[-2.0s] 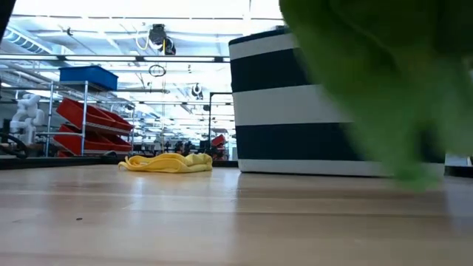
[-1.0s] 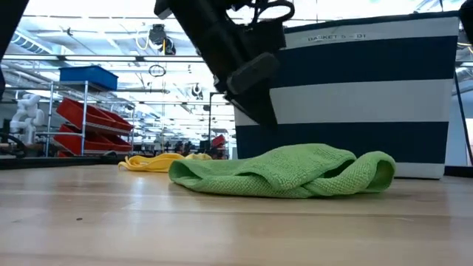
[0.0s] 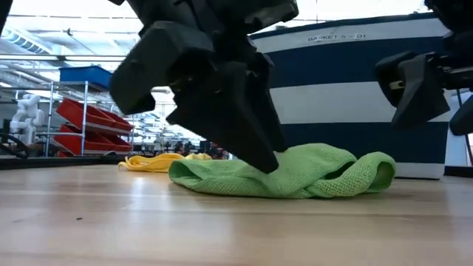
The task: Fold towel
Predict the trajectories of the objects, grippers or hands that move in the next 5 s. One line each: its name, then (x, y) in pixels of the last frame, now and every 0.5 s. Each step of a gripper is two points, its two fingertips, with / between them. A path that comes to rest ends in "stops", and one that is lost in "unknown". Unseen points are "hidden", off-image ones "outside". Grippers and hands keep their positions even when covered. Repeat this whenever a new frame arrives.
green towel: (282, 172) (283, 173) (282, 173) (280, 174) (281, 174) (280, 171) (285, 163) (285, 166) (286, 170) (295, 177) (317, 179)
robot's left gripper: (288, 141)/(277, 157) (291, 148)/(290, 158) (307, 143)/(308, 149) (309, 141)/(312, 148) (303, 170)/(307, 178) (318, 160)/(319, 162) (300, 134)/(300, 135) (252, 145)/(252, 146) (249, 118)/(247, 123) (276, 82)/(272, 80) (266, 102)/(249, 90)
robot's right gripper: (445, 128)/(394, 127) (443, 128)/(394, 129) (406, 164)/(377, 159) (390, 175)/(375, 170) (384, 168)/(360, 160) (376, 184)/(375, 184) (412, 199)/(412, 199) (419, 202)/(419, 202) (427, 205)/(427, 205) (425, 202)/(425, 202) (428, 146)/(394, 143)

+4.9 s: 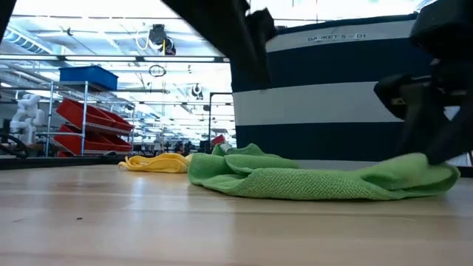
green towel: (316, 179) (318, 180) (318, 180) (318, 180) (338, 167) (358, 154) (358, 153) (359, 153) (363, 156) (369, 155) (374, 148)
robot's left gripper: (270, 79)/(254, 63) (284, 163)/(273, 163) (301, 183)/(293, 186) (322, 181)/(318, 185) (345, 169)/(347, 170) (352, 143)/(357, 137) (351, 130)/(365, 132) (352, 154)/(371, 159) (349, 148)/(367, 154) (343, 128)/(359, 134) (323, 122)/(337, 132)
robot's right gripper: (427, 158)/(400, 154) outside/(430, 132) (459, 167)/(410, 158) (415, 185)/(405, 182) (412, 103)/(411, 103) (400, 80)/(400, 80) (387, 69)/(387, 69) (413, 72)/(413, 72) (469, 110)/(469, 110) outside (438, 23)/(435, 24)

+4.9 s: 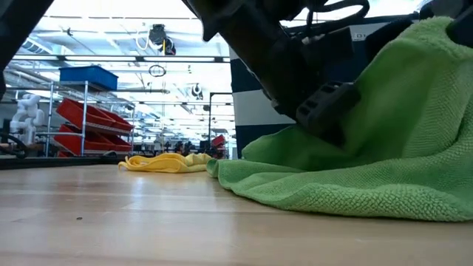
green towel: (377, 146) (362, 157) (368, 165) (370, 173) (377, 181) (377, 182) (375, 186) (375, 186) (376, 185) (370, 153) (350, 78)
robot's left gripper: (326, 124)/(340, 134) (308, 110)/(320, 123) (296, 110)/(304, 126) (287, 101)/(293, 120) (267, 95)/(273, 112) (246, 143)/(250, 157) (257, 135)/(264, 143) (260, 156)/(267, 159) (274, 153)/(276, 154) (270, 85)/(270, 85) outside
robot's right gripper: (446, 39)/(444, 40) (371, 92)/(370, 92) outside outside outside outside outside outside outside outside outside

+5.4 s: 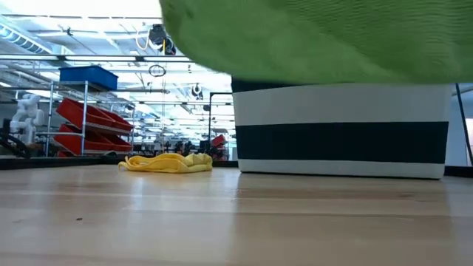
green towel: (329, 33) (346, 63) (307, 139) (349, 116) (414, 100) (344, 151) (338, 163) (349, 154) (359, 146) (357, 155) (352, 168)
robot's left gripper: outside outside (206, 30)/(206, 30) (221, 6)/(221, 6) outside (230, 61)/(230, 61) (229, 98)/(229, 98) (252, 89)/(252, 89) (244, 99)/(244, 99) (258, 76)/(258, 76) (269, 80)/(265, 80)
robot's right gripper: outside outside outside outside outside outside (426, 59)/(426, 59) (428, 25)/(428, 25) (456, 51)/(456, 51) outside outside

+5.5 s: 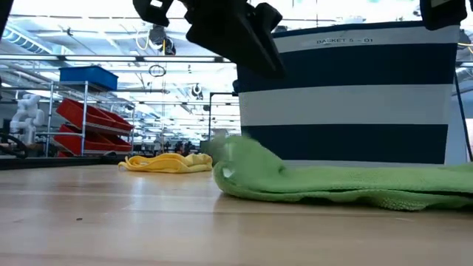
green towel: (347, 182) (344, 184) (344, 184) (344, 184) (343, 184) (343, 183) (342, 183) (385, 110) (408, 76) (409, 79) (406, 77)
robot's left gripper: (285, 66)/(273, 64) (256, 95)/(245, 91) (224, 127)/(204, 126) (200, 156)/(181, 160) (210, 119)/(190, 122) (203, 93)/(184, 94) (202, 94)/(184, 94) (215, 91)/(202, 97) (219, 91)/(208, 97) (272, 35)/(274, 39) outside
robot's right gripper: outside outside outside/(460, 19) (349, 42)/(316, 59) (251, 140)/(237, 138) (239, 156)/(231, 154) (230, 193)/(228, 189) (277, 74)/(277, 74) outside outside outside

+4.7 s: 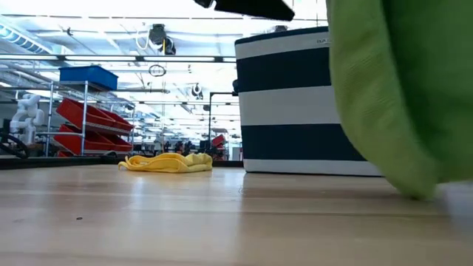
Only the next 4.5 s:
green towel: (410, 80) (403, 75) (406, 76) (399, 70) (406, 76) (407, 78) (405, 79) (402, 83) (358, 97) (255, 126)
robot's left gripper: (291, 5)/(295, 5) outside outside outside outside outside outside outside outside outside

